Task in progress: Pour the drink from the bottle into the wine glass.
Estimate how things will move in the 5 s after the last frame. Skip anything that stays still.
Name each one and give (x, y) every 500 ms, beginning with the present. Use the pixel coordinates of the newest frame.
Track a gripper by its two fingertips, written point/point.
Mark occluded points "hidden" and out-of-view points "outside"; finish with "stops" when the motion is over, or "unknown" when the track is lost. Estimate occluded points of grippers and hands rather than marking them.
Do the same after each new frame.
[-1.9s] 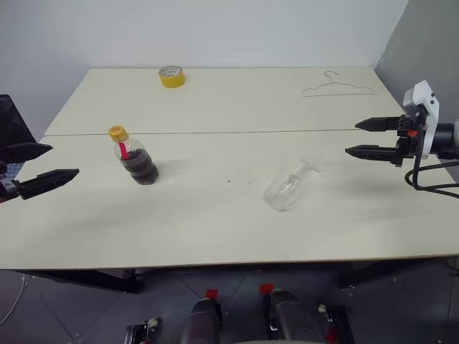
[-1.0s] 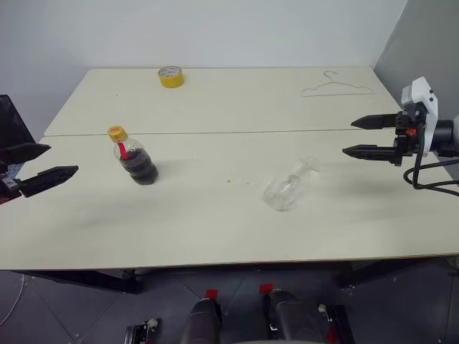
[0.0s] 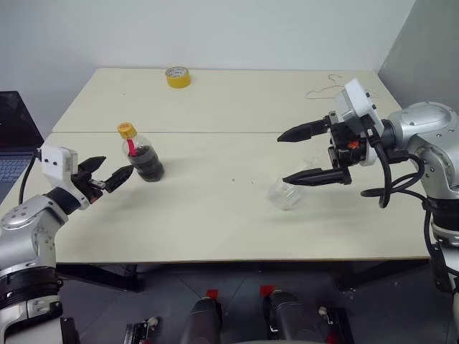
plastic bottle of dark drink: (143, 156) (143, 156) (143, 156) (143, 156) (146, 156) (147, 157) (157, 159) (191, 166) (225, 172) (232, 172) (232, 171)
yellow bottle cap: (127, 130) (127, 130) (127, 130) (127, 130) (131, 130) (132, 131) (143, 132) (183, 139) (222, 145) (230, 145) (231, 144)
left gripper: (106, 158)/(133, 166) (120, 155)/(144, 164) (126, 155)/(151, 167) (134, 150)/(161, 159) (141, 153)/(170, 163) (144, 157)/(169, 166) (153, 160)/(176, 168) (186, 166)/(207, 175) (218, 172)/(238, 183) (224, 173)/(245, 185) (225, 174)/(245, 185)
right gripper: (278, 140)/(283, 180) (278, 138)/(282, 178) (278, 136)/(281, 176) (278, 136)/(280, 176) (277, 138)/(280, 177) (279, 137)/(281, 175) (275, 135)/(274, 172) (257, 131)/(245, 159) (239, 126)/(215, 147) (231, 132)/(214, 144) (227, 137)/(217, 144)

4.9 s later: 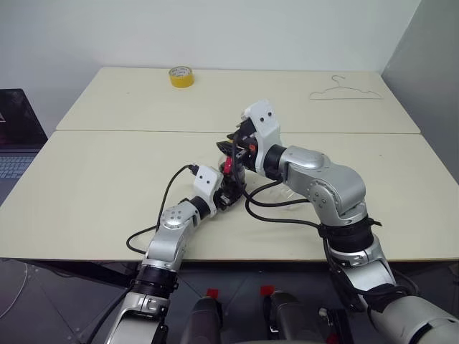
plastic bottle of dark drink: (232, 171) (233, 174) (233, 178) (234, 181) (235, 177) (236, 170) (237, 168) (237, 165) (234, 169) (231, 174) (232, 181)
yellow bottle cap: (230, 143) (233, 146) (232, 151) (232, 155) (234, 151) (237, 144) (240, 140) (242, 135) (237, 139) (235, 143) (233, 155)
left gripper: (224, 173)/(245, 185) (227, 175)/(247, 187) (229, 178)/(247, 192) (230, 179)/(248, 193) (228, 175)/(248, 187) (226, 168)/(247, 178) (227, 166)/(250, 175) (227, 166)/(250, 175) (227, 170)/(247, 182) (226, 175)/(243, 190) (229, 177)/(247, 193)
right gripper: (227, 136)/(217, 143) (225, 139)/(218, 149) (221, 145)/(219, 157) (223, 135)/(224, 160) (236, 121)/(221, 145) (251, 114)/(215, 126) (250, 120)/(216, 130) (242, 128)/(229, 134) (232, 131)/(222, 139) (224, 138)/(217, 148) (215, 164)/(213, 175)

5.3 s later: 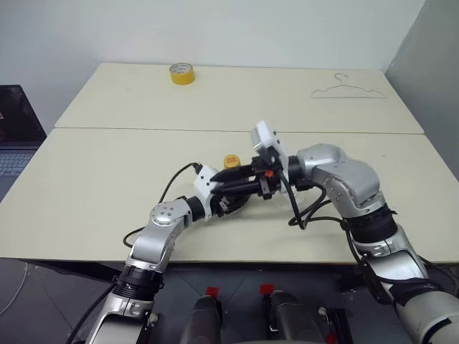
plastic bottle of dark drink: (233, 185) (235, 180) (235, 173) (234, 170) (235, 169) (236, 168) stops
yellow bottle cap: (232, 162) (236, 154) (235, 147) (235, 142) (237, 141) (237, 140) (236, 139) (235, 138) (235, 138) (237, 138) (239, 136)
left gripper: (232, 179)/(250, 195) (231, 176)/(250, 190) (229, 170)/(250, 181) (225, 168)/(247, 179) stops
right gripper: (210, 180)/(211, 191) (215, 155)/(208, 169) (229, 123)/(206, 145) (243, 124)/(214, 137) (246, 124)/(215, 136) (252, 129)/(223, 143) (246, 133)/(220, 149) (241, 128)/(212, 143) (244, 122)/(213, 135) (248, 123)/(219, 135) (254, 129)/(228, 140)

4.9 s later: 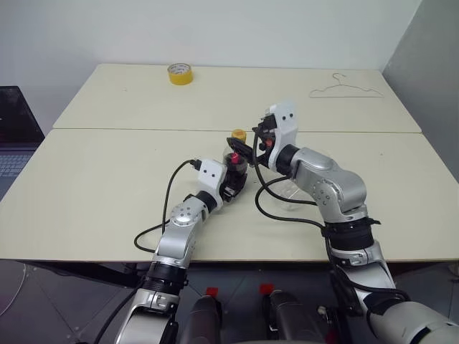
plastic bottle of dark drink: (235, 166) (236, 165) (235, 165) (235, 164) (236, 163) (237, 163) (238, 162) (241, 164) (245, 168) (245, 169) (241, 170)
yellow bottle cap: (239, 136) (241, 135) (239, 135) (240, 134) (242, 133) (243, 133) (246, 131) (250, 134) (254, 139) (253, 141) (246, 142)
left gripper: (224, 166)/(247, 176) (224, 166)/(247, 176) (224, 166)/(246, 176) (225, 166)/(247, 176) (225, 166)/(247, 176) (225, 166)/(247, 176) (226, 166)/(248, 176) (229, 167)/(251, 177) stops
right gripper: (253, 128)/(227, 139) (256, 133)/(231, 144) (245, 127)/(218, 139) (246, 118)/(216, 127) (251, 118)/(222, 123) (257, 122)/(229, 129) (248, 125)/(232, 129) (246, 128)/(235, 134) (247, 132)/(239, 141) (245, 133)/(238, 144) (239, 132)/(228, 148)

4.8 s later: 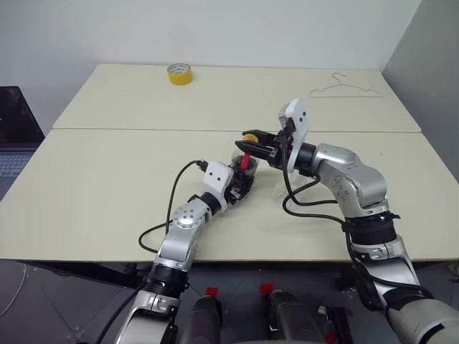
plastic bottle of dark drink: (243, 168) (238, 172) (238, 171) (238, 170) (238, 169) (239, 168) (238, 168) (239, 168) (238, 168) (220, 162) (179, 156)
yellow bottle cap: (250, 140) (241, 144) (240, 143) (241, 142) (242, 140) (242, 139) (241, 140) (241, 140) (240, 136) (293, 123) (340, 139)
left gripper: (234, 167)/(254, 178) (229, 168)/(251, 178) (229, 168)/(250, 178) (229, 168)/(250, 178) (229, 168)/(250, 178) (229, 168)/(250, 178) (229, 168)/(250, 178) (229, 168)/(251, 178) (229, 168)/(251, 178) (210, 165)/(233, 172) (169, 162)/(194, 166)
right gripper: (242, 133)/(235, 143) (235, 131)/(220, 153) (239, 128)/(219, 148) (244, 124)/(221, 141) (248, 123)/(223, 136) (250, 124)/(225, 137) (249, 130)/(228, 141) (244, 132)/(232, 140) (240, 130)/(233, 135) (295, 118)/(285, 121) (344, 135)/(332, 138)

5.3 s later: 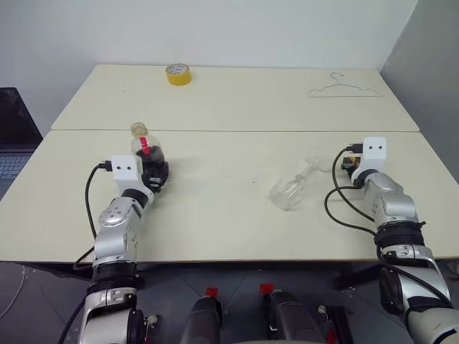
plastic bottle of dark drink: (149, 155) (135, 158) (133, 160) (130, 160) (131, 160) (122, 165) stops
clear wine glass: (297, 184) (297, 184) (297, 184) (297, 184) (297, 184) (292, 183) (278, 173) (263, 164) (251, 150) (248, 133) (250, 148)
left gripper: (141, 161)/(167, 163) (128, 164)/(157, 166) (121, 168)/(157, 171) (117, 177)/(152, 181) (134, 185)/(160, 196) (214, 183)/(227, 211) (217, 182)/(230, 210) (219, 182)/(234, 208) (217, 182)/(234, 207) (200, 183)/(220, 204) (195, 172)/(219, 188)
right gripper: (355, 159)/(343, 162) (365, 157)/(336, 159) (371, 142)/(332, 144) (355, 124)/(318, 129) (341, 117)/(315, 131) (323, 140)/(326, 172) (302, 147)/(303, 169) (282, 153)/(281, 166) (262, 156)/(259, 162) (250, 152)/(243, 154) (252, 162)/(246, 163)

